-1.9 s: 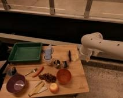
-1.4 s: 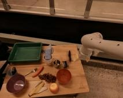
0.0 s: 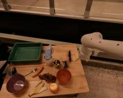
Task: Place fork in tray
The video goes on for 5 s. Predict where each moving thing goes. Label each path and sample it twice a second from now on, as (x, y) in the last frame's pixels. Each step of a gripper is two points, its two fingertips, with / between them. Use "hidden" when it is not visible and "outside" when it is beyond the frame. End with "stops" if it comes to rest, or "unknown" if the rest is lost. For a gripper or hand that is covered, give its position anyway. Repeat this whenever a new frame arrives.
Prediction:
robot's right gripper: (75, 61)/(88, 60) (66, 59)/(78, 57) (53, 58)/(64, 53) (45, 60)/(56, 54) (42, 61)/(53, 55) (33, 64)/(43, 58) (30, 67)/(40, 60) (30, 67)/(40, 61) (27, 69)/(37, 63) (27, 69)/(36, 63) (28, 70)/(37, 64)

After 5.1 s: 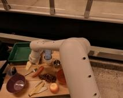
metal fork: (31, 72) (31, 72) (31, 72) (31, 72) (30, 72) (29, 73) (28, 73) (28, 71) (28, 69) (30, 64) (32, 55)
robot's right gripper: (28, 70)/(37, 64) (31, 71)/(40, 66) (32, 71)/(41, 67) (32, 71)/(41, 67) (30, 72)/(39, 68) (29, 72)/(34, 69) (31, 72)/(34, 70) (32, 69)/(35, 68) (33, 66)/(36, 64) (34, 61)/(37, 59) (35, 52)/(38, 49)

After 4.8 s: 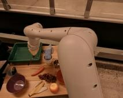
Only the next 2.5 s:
metal fork: (32, 59) (33, 49) (28, 47) (24, 52) (25, 55) (27, 58)
robot's right gripper: (34, 56)/(37, 54) (36, 45)/(39, 44) (31, 43)/(34, 42) (26, 48)/(32, 45) (23, 52)/(33, 47) (23, 52)/(33, 47)

